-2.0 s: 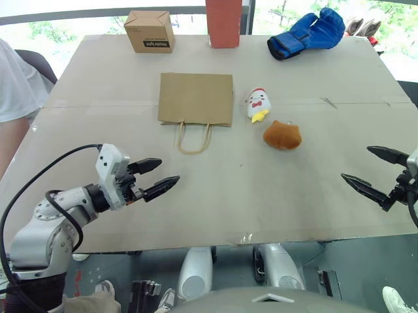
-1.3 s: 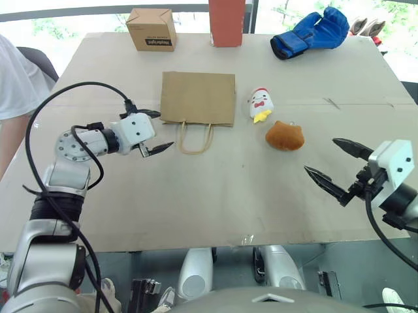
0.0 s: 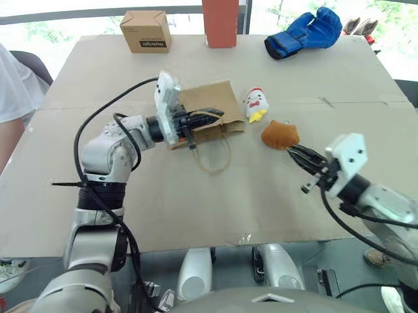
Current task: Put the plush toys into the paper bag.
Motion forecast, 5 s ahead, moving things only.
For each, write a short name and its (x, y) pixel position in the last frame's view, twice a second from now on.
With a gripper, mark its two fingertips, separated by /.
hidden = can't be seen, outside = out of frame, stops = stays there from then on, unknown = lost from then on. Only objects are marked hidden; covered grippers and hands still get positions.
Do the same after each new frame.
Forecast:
brown paper bag: (204, 113) (210, 126) (199, 131) (199, 127) (198, 124) (197, 121) (195, 123) (190, 128) (187, 132) (185, 124) (182, 122)
brown plush toy: (282, 135) (282, 135) (282, 135) (282, 135) (282, 135) (273, 132) (221, 118) (196, 128) (187, 136) stops
left gripper: (224, 112)/(221, 117) (236, 98)/(233, 103) (195, 43)/(196, 50) (186, 47)/(187, 52) (184, 56)/(186, 60) (186, 61)/(189, 64) (203, 59)/(205, 63) (214, 69)/(215, 73) (210, 76)/(210, 80) (159, 69)/(161, 73) (155, 59)/(158, 63)
right gripper: (291, 145)/(287, 149) (215, 138)/(213, 141) (201, 146)/(199, 149) (227, 140)/(224, 145) (259, 133)/(255, 141) (272, 127)/(267, 137) (227, 111)/(218, 125) (201, 124)/(196, 134) (190, 132)/(185, 150) (249, 75)/(231, 98) (261, 96)/(253, 104)

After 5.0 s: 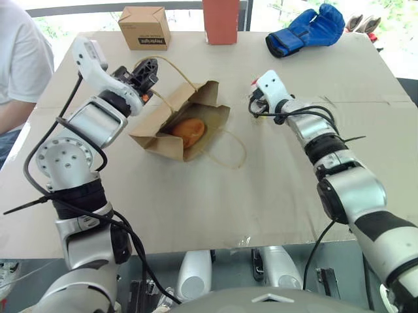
brown paper bag: (182, 122) (176, 124) (177, 123) (163, 149) (175, 143) (178, 138) (177, 138) (201, 122) (217, 128) (204, 131) (199, 137)
brown plush toy: (187, 132) (185, 132) (189, 132) hidden hidden (175, 146) (173, 146) (201, 134) (223, 140) (212, 141) (205, 143)
white, red and yellow plush toy: (259, 99) (226, 124) (218, 126) (193, 136) (202, 140) (199, 133) (197, 133) (211, 111) (224, 114) (206, 114) (191, 119)
left gripper: (155, 59)/(158, 63) (177, 50)/(178, 55) (196, 53)/(197, 59) (219, 73)/(220, 78) (191, 78)/(193, 82) (174, 48)/(176, 54) (172, 48)/(173, 55) (168, 37)/(170, 42) (181, 85)/(191, 90) (154, 102)/(161, 108) (137, 112)/(139, 115)
right gripper: (261, 96)/(253, 104) (233, 121)/(225, 132) (223, 125)/(219, 132) (190, 129)/(185, 136) (230, 123)/(222, 146) (255, 151)/(254, 154) (233, 153)/(232, 156) (239, 67)/(236, 70) (277, 105)/(259, 121) (263, 134)/(254, 145) (235, 153)/(233, 157)

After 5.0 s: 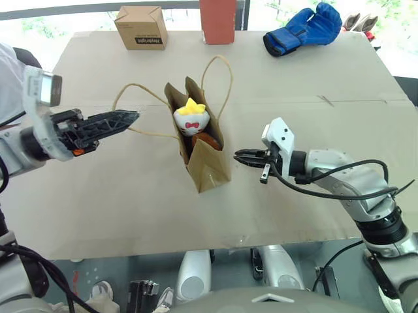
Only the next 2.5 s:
brown paper bag: (199, 137) (196, 136) (195, 131) (201, 123) (222, 121) (232, 120)
white, red and yellow plush toy: (191, 119) (188, 118) (187, 111) (196, 100) (230, 103) (246, 104)
left gripper: (137, 112)/(139, 115) (169, 165)/(177, 185) (182, 150)/(201, 161) (183, 134)/(192, 136) (189, 116)/(205, 135) (185, 104)/(204, 131)
right gripper: (235, 153)/(233, 157) (215, 153)/(214, 157) (201, 157)/(199, 161) (219, 146)/(215, 154) (283, 136)/(267, 162) (323, 130)/(301, 168)

